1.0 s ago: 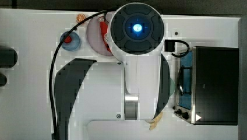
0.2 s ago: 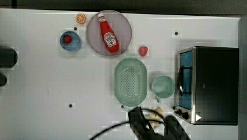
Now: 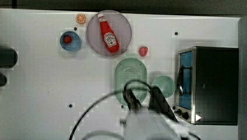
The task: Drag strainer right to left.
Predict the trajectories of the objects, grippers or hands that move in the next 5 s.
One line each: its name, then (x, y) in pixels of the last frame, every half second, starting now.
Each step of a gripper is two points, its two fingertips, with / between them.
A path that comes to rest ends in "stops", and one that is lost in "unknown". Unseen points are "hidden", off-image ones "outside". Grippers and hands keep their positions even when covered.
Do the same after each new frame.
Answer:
green oval strainer: (131, 82) (131, 82) (131, 82) (131, 82) (125, 82) (117, 80) (109, 79) (100, 81) (83, 80) (68, 78) (61, 77)
gripper: (144, 122)/(131, 98) (132, 110)/(126, 92) (128, 91)/(125, 74) (124, 93)/(124, 77) (115, 94)/(114, 78) (108, 89)/(107, 74) (97, 89)/(97, 74) (88, 92)/(88, 76) (74, 90)/(75, 75) (59, 89)/(59, 74) (53, 89)/(54, 73)

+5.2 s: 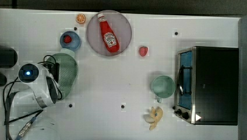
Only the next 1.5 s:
green oval strainer: (61, 77) (59, 78) (56, 79) (55, 79)
gripper: (49, 87)/(50, 71) (46, 87)/(47, 71) (49, 95)/(46, 78) (73, 55)/(60, 31)

